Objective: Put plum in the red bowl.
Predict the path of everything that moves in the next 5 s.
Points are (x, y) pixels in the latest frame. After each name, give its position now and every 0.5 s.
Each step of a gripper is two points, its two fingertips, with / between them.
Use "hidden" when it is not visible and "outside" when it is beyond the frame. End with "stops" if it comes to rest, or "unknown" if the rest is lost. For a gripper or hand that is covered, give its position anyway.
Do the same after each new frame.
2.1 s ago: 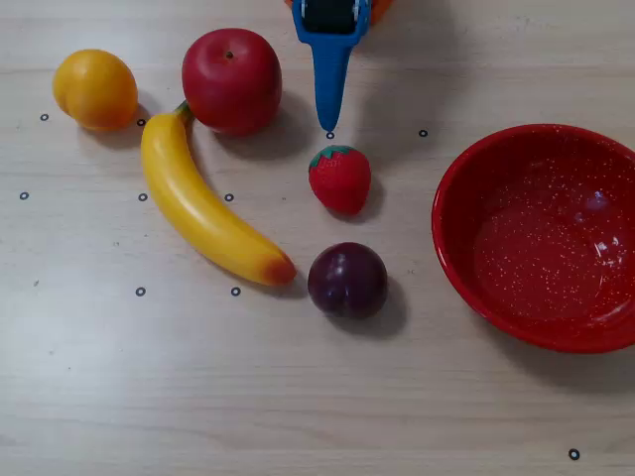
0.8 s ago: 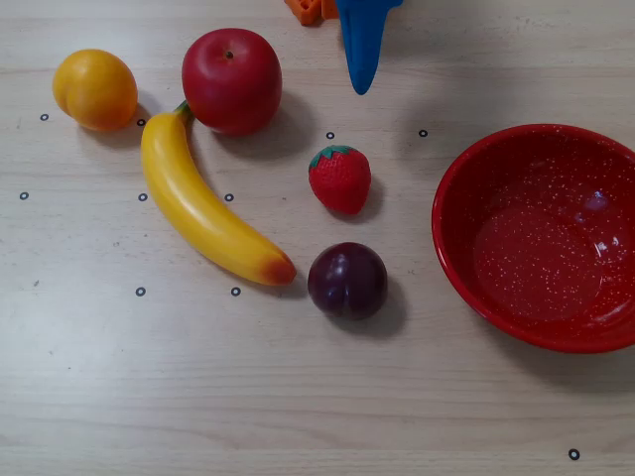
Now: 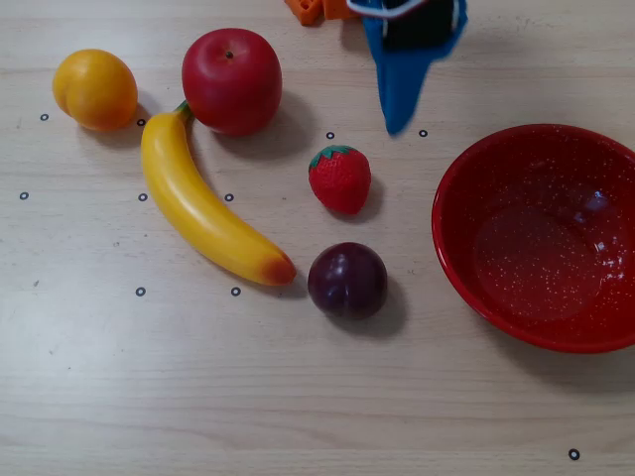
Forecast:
blue robot gripper: (394, 133)/(389, 120) (387, 242)/(378, 194) (381, 319)/(366, 237) (371, 358)/(352, 248) (370, 374)/(348, 250) (369, 377)/(347, 253) (366, 370)/(347, 253) (367, 364)/(349, 253) (365, 357)/(349, 253) (362, 350)/(349, 253) (360, 336)/(348, 243)

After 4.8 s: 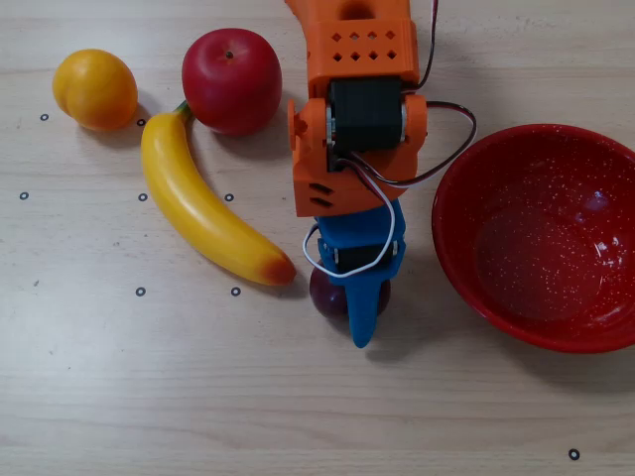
dark purple plum: (350, 285) (351, 258) (352, 230) (365, 193) (511, 145) (593, 202) (564, 241) (542, 237) (546, 255) (554, 270) (561, 279)
blue robot gripper: (360, 345)/(348, 253) (359, 321)/(349, 228) (358, 298)/(349, 203) (373, 256)/(361, 171) (536, 196)/(485, 138) (633, 251)/(554, 194) (614, 289)/(532, 225) (591, 284)/(511, 219) (617, 291)/(518, 224) (573, 256)/(487, 201) (474, 192)/(426, 157)

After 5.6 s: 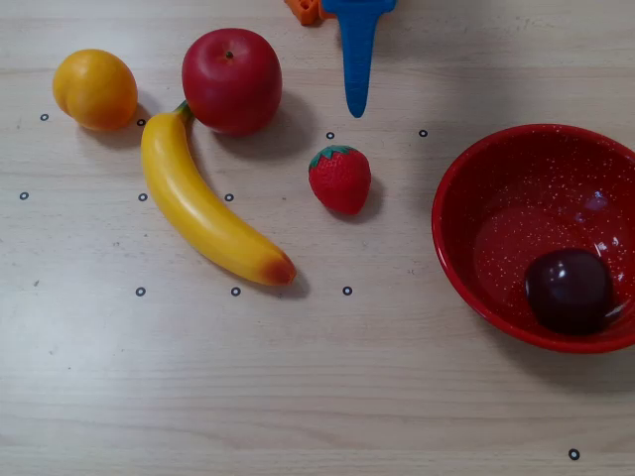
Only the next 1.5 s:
blue robot gripper: (356, 115)/(353, 104) (351, 120)/(349, 109) (346, 124)/(345, 114) (340, 129)/(340, 119)

